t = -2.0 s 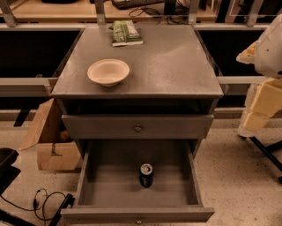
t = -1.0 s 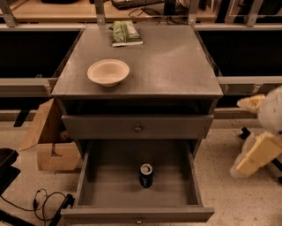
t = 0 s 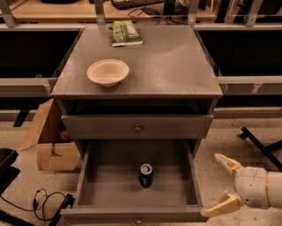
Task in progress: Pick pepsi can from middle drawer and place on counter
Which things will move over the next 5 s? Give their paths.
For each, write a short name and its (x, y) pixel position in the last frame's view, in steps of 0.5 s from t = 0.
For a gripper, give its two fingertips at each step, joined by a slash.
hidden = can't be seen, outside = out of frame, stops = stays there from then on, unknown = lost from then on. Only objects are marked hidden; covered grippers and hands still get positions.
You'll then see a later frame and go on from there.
robot gripper: (216, 156)/(202, 213) (213, 157)/(200, 215) (193, 158)/(177, 210) (173, 158)/(154, 203) (164, 154)/(145, 195) (155, 150)/(136, 188) (150, 149)/(133, 185) (145, 155)/(133, 180) (142, 160)/(135, 176) (142, 161)/(136, 176) (144, 163)/(139, 179)

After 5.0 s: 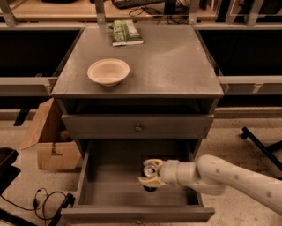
blue pepsi can: (150, 178) (167, 176) (185, 159) (196, 99) (193, 52) (183, 39) (179, 38) (176, 32) (176, 29) (174, 30) (168, 42)
robot gripper: (144, 163)/(139, 179) (159, 158)/(154, 175) (176, 138)/(171, 157) (187, 72)/(177, 92) (185, 26)/(173, 38) (175, 17)/(165, 25) (172, 17)/(163, 24) (169, 13)/(161, 19) (170, 10)/(162, 15) (169, 12)/(162, 17) (165, 25)/(158, 29)

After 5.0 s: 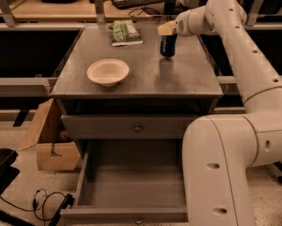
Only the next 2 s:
robot gripper: (165, 25)/(158, 29) (164, 27)/(157, 31) (164, 27)/(157, 31) (166, 24)/(154, 32) (170, 20)/(153, 30)

